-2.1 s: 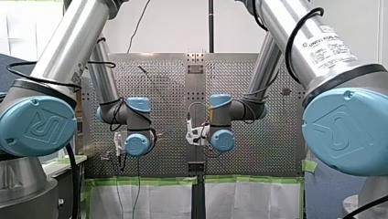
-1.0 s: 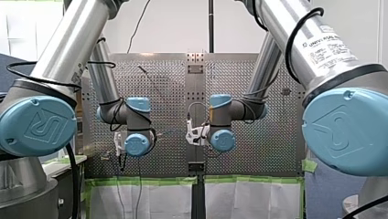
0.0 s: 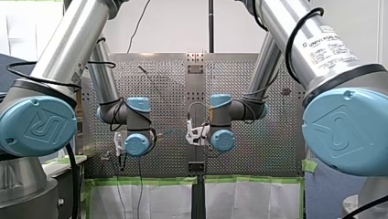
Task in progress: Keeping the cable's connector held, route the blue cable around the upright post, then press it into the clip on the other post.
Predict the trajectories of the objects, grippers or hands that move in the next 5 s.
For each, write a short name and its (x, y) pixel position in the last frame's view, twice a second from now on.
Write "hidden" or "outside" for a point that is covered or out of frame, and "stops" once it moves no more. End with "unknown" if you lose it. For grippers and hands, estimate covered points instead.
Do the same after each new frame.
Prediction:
blue cable: (141, 174) (140, 174) (140, 174) (140, 174) (140, 174) (140, 174) (140, 174) (139, 175) (138, 175) (141, 174) (138, 166)
robot's left gripper: (152, 134) (152, 134) (152, 134) (152, 134) (152, 134) (153, 134) (153, 136) (153, 136) (153, 137) (155, 133) (149, 123)
robot's right gripper: (208, 129) (208, 129) (208, 129) (208, 129) (208, 129) (208, 129) (208, 129) (209, 141) (211, 158) (202, 150) (200, 129)

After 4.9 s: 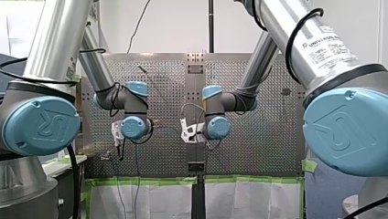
blue cable: (138, 169) (138, 155) (136, 141) (134, 126) (127, 119) (117, 115) (115, 114) (115, 114) (115, 120) (114, 126) (123, 126)
robot's left gripper: (150, 125) (149, 108) (145, 87) (140, 66) (135, 56) (130, 55) (129, 58) (126, 60) (130, 73) (133, 82) (133, 84)
robot's right gripper: (201, 134) (198, 109) (194, 79) (193, 56) (191, 59) (191, 64) (188, 58) (185, 55) (185, 64) (187, 85) (190, 96)

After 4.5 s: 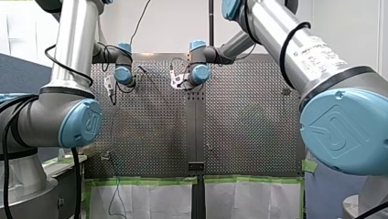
blue cable: (114, 126) (123, 126) (133, 126) (139, 126) (139, 131) (139, 134) stops
robot's left gripper: (133, 82) (133, 84) (134, 87) (136, 92) stops
robot's right gripper: (187, 85) (190, 96) (191, 103) (193, 118) (197, 140) (203, 152) (214, 171) (225, 172) (227, 167) (229, 157) (231, 150)

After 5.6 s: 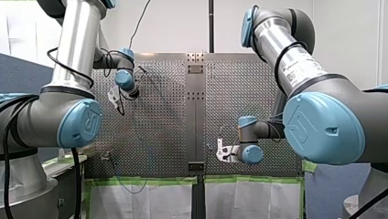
robot's left gripper: (136, 93) (132, 97) (127, 99) (127, 95) (127, 93) (127, 99) stops

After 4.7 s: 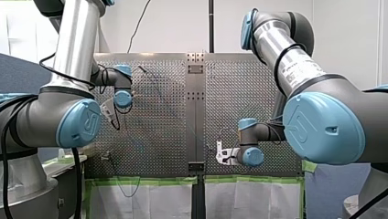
robot's right gripper: (231, 155) (231, 155) (231, 155) (234, 150) (232, 133) (233, 139) stops

